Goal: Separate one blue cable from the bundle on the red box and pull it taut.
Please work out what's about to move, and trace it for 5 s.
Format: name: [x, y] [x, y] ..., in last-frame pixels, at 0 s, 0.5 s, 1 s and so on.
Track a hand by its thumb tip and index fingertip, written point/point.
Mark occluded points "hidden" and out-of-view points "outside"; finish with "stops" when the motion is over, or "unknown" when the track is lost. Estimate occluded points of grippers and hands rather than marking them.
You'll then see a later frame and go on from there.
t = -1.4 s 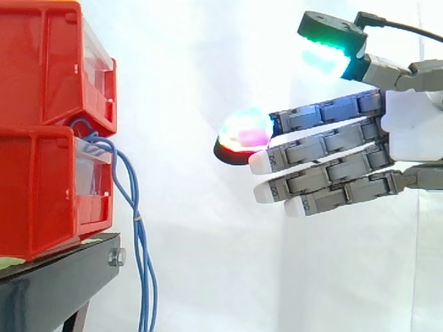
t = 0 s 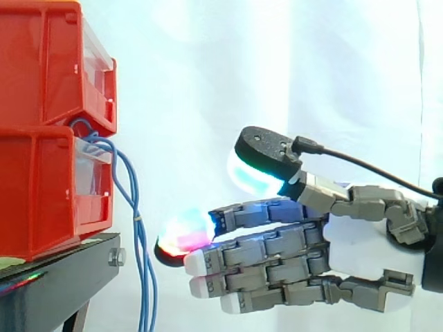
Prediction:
single blue cable: [136, 220] [131, 220] [126, 220] [130, 220] [153, 213] [171, 204] [187, 196] [203, 187] [221, 188] [218, 189] [231, 188]
tied bundle of blue cables: [132, 221] [126, 221] [121, 221] [124, 221] [142, 217] [160, 208] [177, 199] [194, 190] [199, 199] [145, 219] [122, 221]
five-fingered robot hand: [241, 176]/[176, 234] [213, 195]/[143, 254] [185, 213]/[110, 274] [182, 217]/[106, 275] [204, 186]/[134, 244] [212, 168]/[151, 210] [216, 154]/[164, 177] [219, 141]/[176, 144] [223, 152]/[184, 148] [236, 158]/[202, 156] [245, 106]/[213, 161]

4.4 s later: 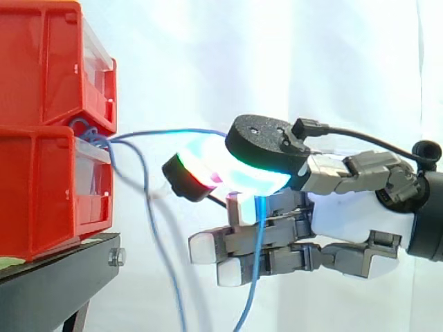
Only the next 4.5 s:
single blue cable: [215, 190] [231, 188] [232, 187] [235, 181] [243, 176] [248, 185] [249, 188] stops
tied bundle of blue cables: [151, 219] [121, 221] [124, 221] stops
five-fingered robot hand: [234, 170]/[199, 154] [246, 107]/[212, 165] [242, 102]/[217, 147] [239, 105]/[223, 137] [242, 121]/[232, 146] [247, 139]/[238, 163] [248, 144]/[239, 167] stops

